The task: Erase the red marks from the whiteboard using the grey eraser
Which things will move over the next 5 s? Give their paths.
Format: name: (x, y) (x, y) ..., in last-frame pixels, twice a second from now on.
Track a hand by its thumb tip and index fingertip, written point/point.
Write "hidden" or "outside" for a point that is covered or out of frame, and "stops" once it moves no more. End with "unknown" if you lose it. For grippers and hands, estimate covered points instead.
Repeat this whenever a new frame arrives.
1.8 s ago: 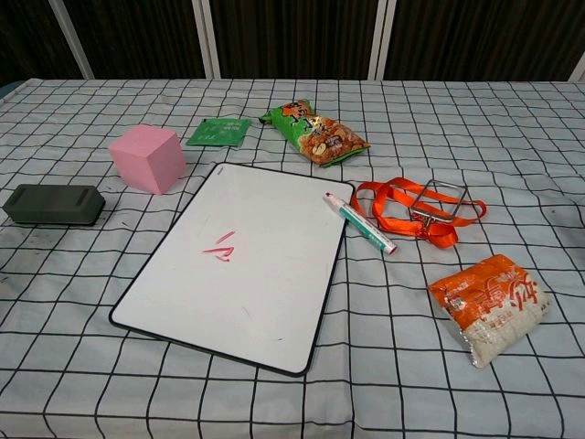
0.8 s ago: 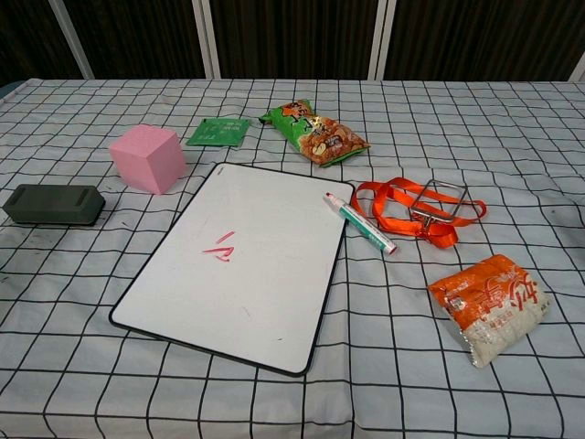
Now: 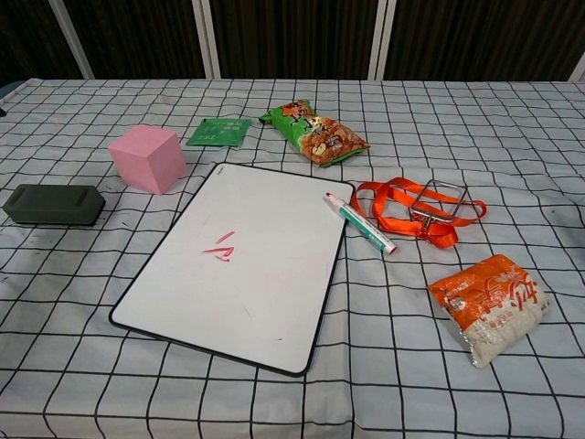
dark grey eraser: (54, 204) (54, 204) (54, 204) (54, 204) (54, 204) (54, 204) (54, 202) (75, 181) (137, 170) (195, 195) (210, 211)
left robot hand: outside (0, 203)/(45, 151) (16, 218)/(52, 170) (23, 219)/(51, 179) (27, 216)/(48, 185) (32, 215)/(49, 188) (35, 214)/(49, 186) (54, 192)/(70, 162) (114, 180)/(133, 150) (173, 203)/(190, 174) (189, 219)/(204, 191)

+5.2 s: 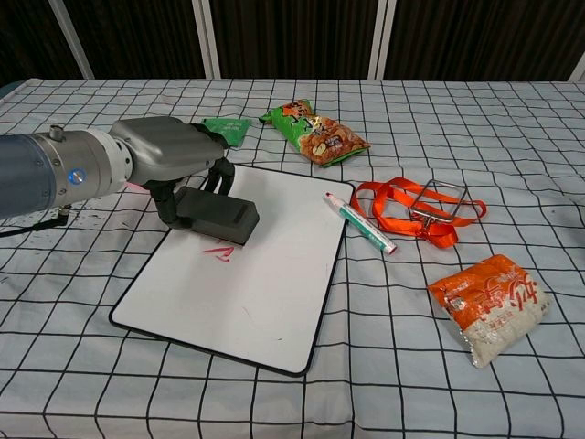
dark grey eraser: (213, 215) (219, 219) (217, 242) (210, 266) (218, 241) (223, 213) (204, 170) (122, 138) (48, 164) (49, 195) (50, 210)
left robot hand: (192, 223)/(207, 195) (197, 228)/(214, 199) (193, 250)/(215, 220) (185, 273)/(210, 243) (192, 250)/(215, 220) (199, 222)/(219, 194) (180, 181)/(201, 151) (97, 153)/(123, 118) (21, 178)/(50, 144) (24, 207)/(50, 177) (16, 210)/(58, 161)

